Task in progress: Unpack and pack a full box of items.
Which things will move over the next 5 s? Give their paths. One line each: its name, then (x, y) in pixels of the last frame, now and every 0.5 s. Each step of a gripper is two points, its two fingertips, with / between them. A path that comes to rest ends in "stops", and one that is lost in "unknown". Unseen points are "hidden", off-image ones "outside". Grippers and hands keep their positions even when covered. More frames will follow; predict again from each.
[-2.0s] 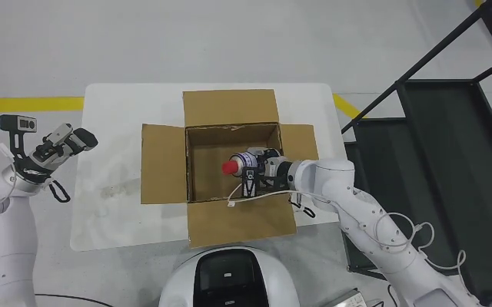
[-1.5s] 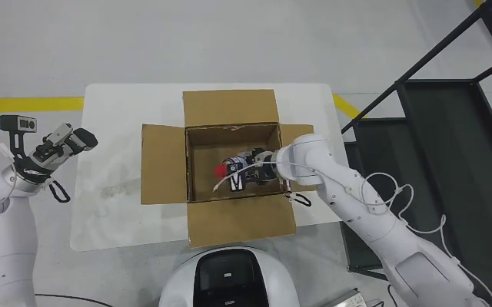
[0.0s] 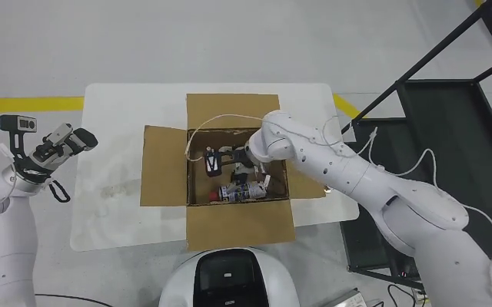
cardboard box: (237, 168) (237, 168) (237, 168) (237, 168) (237, 168) (234, 166) (220, 160) stops
spray can with red cap: (239, 192) (239, 192) (239, 192) (239, 192) (239, 192) (236, 190) (223, 185) stops
robot's left gripper: (95, 131)/(66, 126) (95, 131)/(66, 126) (95, 131)/(66, 126) (130, 146)/(118, 138) (155, 149)/(153, 142) (162, 136)/(162, 136) (142, 128)/(142, 128) (110, 125)/(97, 116) (88, 113)/(65, 110) stops
robot's right gripper: (230, 195)/(224, 153) (254, 182)/(263, 133) (288, 190)/(309, 143) (288, 190)/(309, 143) (288, 190)/(309, 143) (288, 190)/(309, 143) (288, 190)/(309, 143) (289, 189)/(310, 143) (318, 200)/(343, 169) (318, 197)/(342, 169) (316, 200)/(340, 181)

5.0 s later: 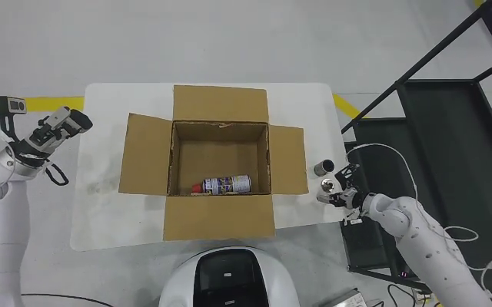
silver metal flange: (327, 186) (327, 186) (328, 184) (330, 181) (332, 170) (315, 157) (268, 150) (260, 147) hidden hidden hidden
robot's right gripper: (316, 200)/(340, 181) (316, 191)/(337, 180) (325, 183)/(328, 181) (327, 184)/(330, 182) (337, 178)/(341, 176) (311, 162)/(315, 157) (265, 156)/(267, 151) (257, 152)/(259, 147) (247, 156)/(249, 151) (234, 160)/(235, 155) (229, 161)/(231, 156)

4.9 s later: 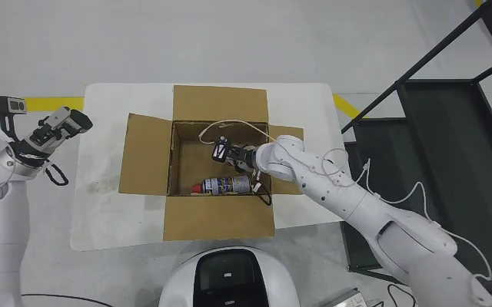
dark metal tube: hidden hidden hidden (324, 167) (324, 167) (324, 167) (323, 159) (322, 146) (321, 133) (256, 130) hidden
robot's right gripper: (229, 162)/(231, 157) (225, 170)/(235, 145) (234, 178)/(251, 135) (295, 172)/(322, 141) (313, 180)/(343, 160) (309, 177)/(339, 164) (309, 171)/(334, 162) (310, 163)/(319, 158) (313, 136)/(324, 127) (244, 140)/(251, 125) (204, 156)/(208, 142)

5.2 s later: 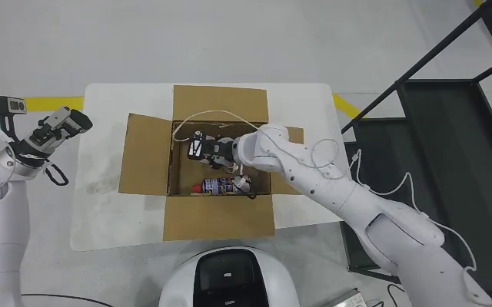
robot's left gripper: (88, 113)/(65, 110) (88, 113)/(65, 110) (88, 113)/(65, 110) (88, 113)/(65, 110) (105, 119)/(89, 114) (130, 124)/(127, 118) (148, 118)/(139, 112) (185, 130)/(178, 131) (198, 141)/(201, 145) (181, 121)/(180, 122) (139, 108)/(124, 108)
robot's right gripper: (200, 161)/(203, 147) (199, 162)/(202, 150) (202, 163)/(206, 144) (195, 168)/(201, 123) (234, 188)/(245, 138) (250, 187)/(264, 145) (262, 178)/(275, 148) (314, 158)/(322, 154) (303, 167)/(302, 169) (286, 171)/(279, 163) (242, 184)/(255, 164)

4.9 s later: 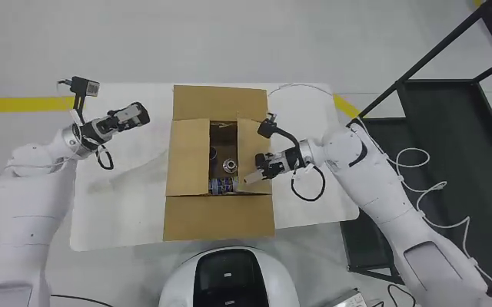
cardboard box: (220, 160) (220, 160) (220, 160) (220, 160) (220, 160) (220, 160) (221, 160) (221, 159) (225, 160) (229, 162) (230, 163)
robot's left gripper: (150, 109)/(137, 109) (126, 113)/(108, 111) (155, 98)/(157, 103) (154, 94)/(161, 98) (156, 97)/(168, 101) (175, 101)/(189, 107) (176, 96)/(188, 97) (180, 89)/(186, 93) (186, 108)/(186, 116) (189, 127)/(189, 136) (186, 139)/(187, 148)
robot's right gripper: (246, 181)/(256, 163) (248, 179)/(255, 161) (280, 180)/(284, 180) (277, 183)/(281, 184) (278, 182)/(284, 191) (273, 198)/(279, 212) (269, 209)/(270, 228) (280, 196)/(269, 224) (284, 169)/(268, 197) (282, 152)/(271, 174) (269, 148)/(266, 165)

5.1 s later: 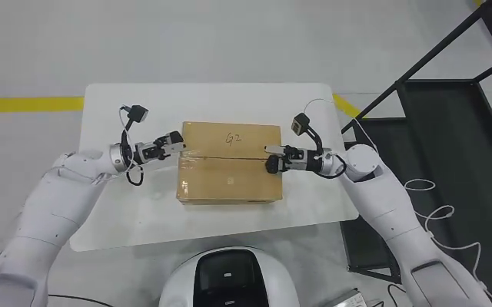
robot's left gripper: (183, 139)/(183, 147) (155, 134)/(147, 141) (144, 135)/(132, 142) (148, 138)/(140, 140) (148, 152)/(155, 153) (146, 149)/(153, 148) (157, 167)/(149, 162) (157, 167)/(149, 162) (165, 177)/(141, 165) (165, 172)/(142, 160) (164, 170)/(142, 157)

